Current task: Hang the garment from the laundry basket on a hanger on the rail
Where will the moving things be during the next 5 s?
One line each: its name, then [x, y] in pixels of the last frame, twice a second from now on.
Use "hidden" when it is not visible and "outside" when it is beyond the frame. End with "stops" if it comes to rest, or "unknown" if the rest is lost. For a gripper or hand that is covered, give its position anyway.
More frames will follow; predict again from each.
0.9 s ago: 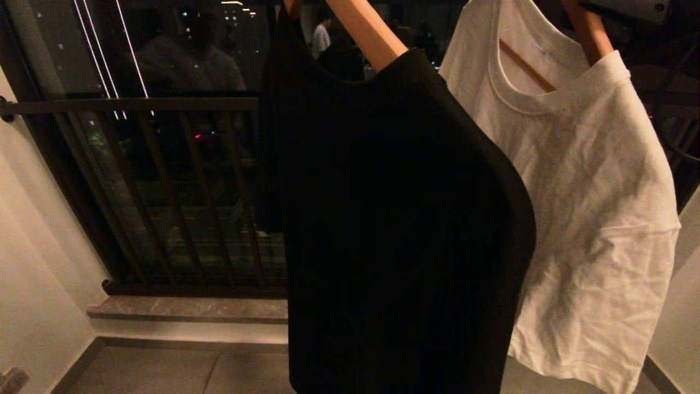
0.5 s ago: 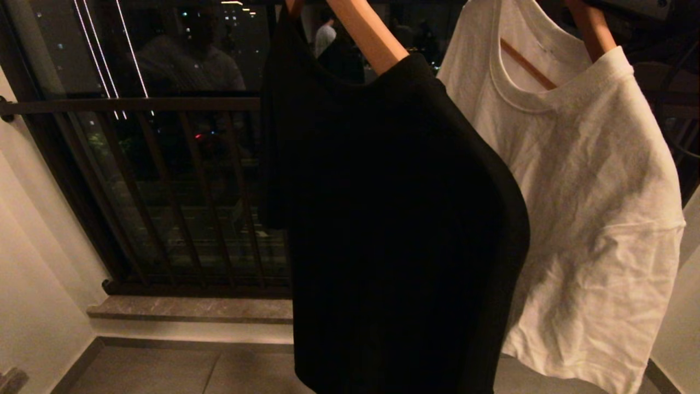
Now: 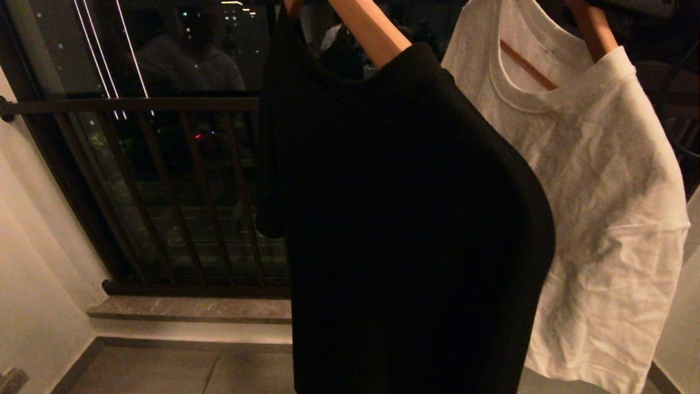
white T-shirt: [570, 205] [569, 236] [575, 240] [582, 242] [581, 238] [575, 229] [580, 227] [584, 225] [569, 230] [565, 230] [561, 230]
wooden hanger: [559, 46] [578, 59] [582, 61] [584, 63] [580, 62] [572, 59] [570, 57] [568, 55] [564, 57] [559, 56] [554, 55]
black T-shirt: [399, 219] [388, 219] [407, 218] [428, 217] [410, 220] [372, 224] [381, 220] [388, 217] [352, 228] stops
robot's right gripper: [581, 14] [589, 13] [650, 15] outside outside outside outside [525, 217] outside stops

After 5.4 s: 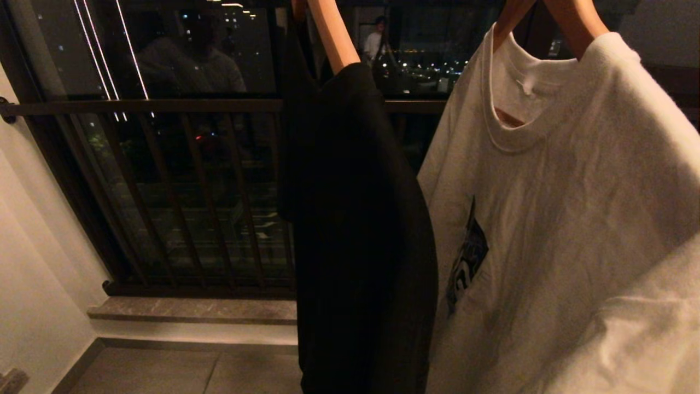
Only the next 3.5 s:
white T-shirt: [558, 230] [550, 228] [542, 225] [501, 211] [473, 200] stops
wooden hanger: [550, 55] [533, 53] [516, 51] [482, 48] [463, 47] stops
black T-shirt: [358, 225] [353, 221] [348, 217] [344, 205] [342, 196] [341, 196] [343, 197] [349, 198]

